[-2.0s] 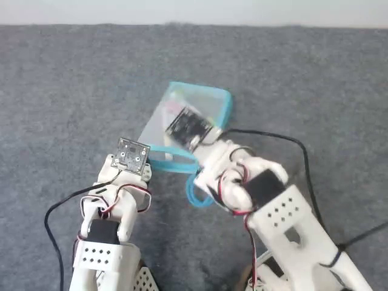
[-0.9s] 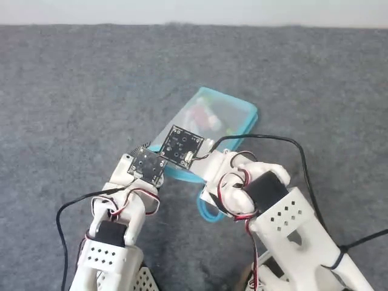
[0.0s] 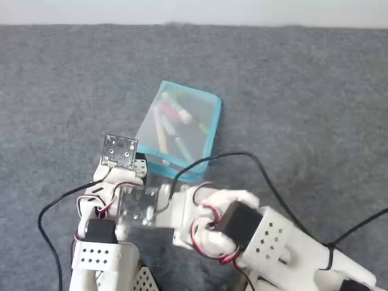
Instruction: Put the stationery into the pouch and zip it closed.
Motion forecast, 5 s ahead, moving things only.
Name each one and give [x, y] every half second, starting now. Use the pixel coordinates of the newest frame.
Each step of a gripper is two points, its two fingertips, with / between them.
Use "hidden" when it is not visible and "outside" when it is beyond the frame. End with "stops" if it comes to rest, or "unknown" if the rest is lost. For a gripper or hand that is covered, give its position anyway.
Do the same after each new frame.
clear pouch with blue trim: [178, 130] [178, 130] [179, 130] [181, 128] [186, 130] [193, 135] [190, 134] [186, 134] [183, 135] stops
peach and lilac pen: [161, 135] [161, 135] [162, 134] [163, 134] [168, 135] [174, 137] [171, 136] [169, 136] stops
light blue pen: [178, 140] [178, 140] [179, 140] [180, 138] [184, 139] [189, 143] [187, 142] [184, 142] stops
pink eraser: [169, 111] [169, 111] [171, 111] [172, 110] [180, 112] [191, 116] [187, 115] [182, 114] [178, 114] stops
white and green glue stick: [177, 107] [177, 108] [178, 108] [179, 106] [187, 108] [199, 114] [195, 112] [190, 111] [186, 110] stops
green pen: [189, 112] [189, 112] [190, 112] [191, 110] [198, 111] [208, 116] [204, 114] [199, 113] [195, 115] stops
right gripper: [198, 203]/[198, 198] [205, 202]/[207, 198] [204, 198]/[207, 194] [201, 184]/[204, 180] [197, 177]/[200, 173] [190, 189]/[193, 181] [190, 194]/[192, 176] [194, 194]/[200, 171] [204, 186]/[216, 163] [206, 180]/[219, 157] [203, 178]/[215, 155]

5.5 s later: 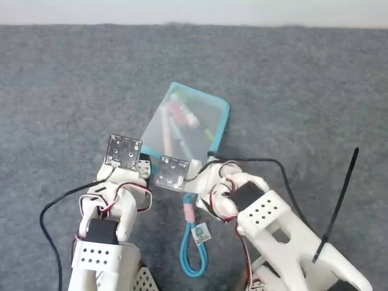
clear pouch with blue trim: [182, 134] [179, 130] [184, 116] [189, 104] [188, 115] [187, 126] [189, 125] [193, 122] [200, 117] [200, 117] [176, 127]
peach and lilac pen: [167, 136] [164, 134] [172, 121] [176, 107] [177, 115] [178, 122] [180, 122] [184, 120] [191, 119] [187, 118] [152, 126]
light blue pen: [183, 142] [181, 139] [188, 126] [191, 112] hidden hidden hidden [199, 127] [207, 124] [204, 129] [172, 139]
pink eraser: [178, 113] [175, 112] [179, 102] [184, 87] [185, 95] [186, 104] [188, 104] [190, 102] [195, 100] [192, 101] [173, 107]
white and green glue stick: [185, 110] [182, 109] [184, 100] [189, 85] [191, 95] [193, 105] [195, 106] [197, 104] [200, 98] [198, 97] [181, 104]
green pen: [195, 115] [192, 113] [194, 103] [199, 91] [200, 100] [201, 109] [202, 108] [205, 104] [208, 99] [206, 100] [190, 110]
left gripper: [136, 150]/[141, 152] [134, 150]/[139, 151] [125, 138]/[154, 141] [142, 149]/[172, 157] [158, 154]/[185, 163] [174, 160]/[198, 170] [175, 163]/[179, 165] [156, 158]/[161, 160] [140, 154]/[145, 156] [135, 153]/[140, 154] [122, 150]/[127, 151]
right gripper: [199, 176]/[210, 153] [198, 165]/[204, 151] [205, 149]/[209, 145] [206, 136]/[210, 133] [205, 150]/[209, 146] [204, 164]/[208, 160] [208, 163]/[211, 159] [214, 160]/[218, 156] [225, 153]/[229, 149] [239, 146]/[247, 142] [264, 137]/[283, 131]

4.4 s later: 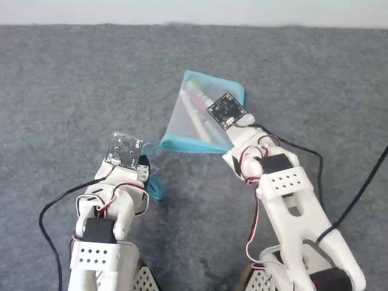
clear pouch with blue trim: [206, 114] [176, 127] [176, 127] [205, 127] stops
peach and lilac pen: [195, 116] [152, 126] [152, 126] [184, 136] stops
light blue pen: [212, 127] [172, 139] [172, 139] [207, 139] stops
pink eraser: [197, 99] [173, 107] [173, 107] [191, 108] stops
white and green glue stick: [202, 95] [181, 104] [181, 104] [196, 102] stops
green pen: [210, 97] [190, 110] [190, 110] [206, 102] stops
left gripper: [139, 153]/[144, 155] [122, 150]/[127, 151] [122, 150]/[127, 151] [172, 162]/[195, 173] [148, 151]/[174, 160] [134, 144]/[160, 150] [126, 139]/[152, 142] [119, 133]/[144, 135] [124, 133]/[149, 135] [135, 136]/[160, 140] [138, 136]/[163, 141]
right gripper: [233, 148]/[238, 145] [264, 137]/[283, 131] [266, 137]/[285, 131] [261, 137]/[283, 131] [249, 142]/[270, 134] [241, 145]/[263, 136] [237, 145]/[259, 136] [233, 146]/[256, 136] [232, 144]/[255, 135] [236, 138]/[255, 131] [245, 126]/[255, 127]

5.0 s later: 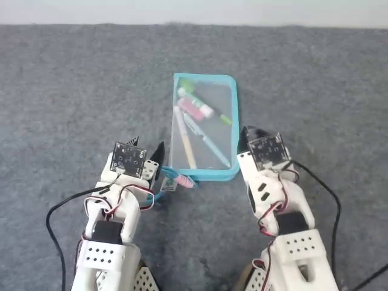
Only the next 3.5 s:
left gripper: [138, 136]/[163, 141] [138, 136]/[163, 141] [137, 144]/[163, 149] [137, 169]/[163, 176] [138, 181]/[162, 188] stops
right gripper: [245, 126]/[255, 127] [270, 145]/[277, 147] [267, 185]/[273, 184] [267, 197]/[272, 195] stops

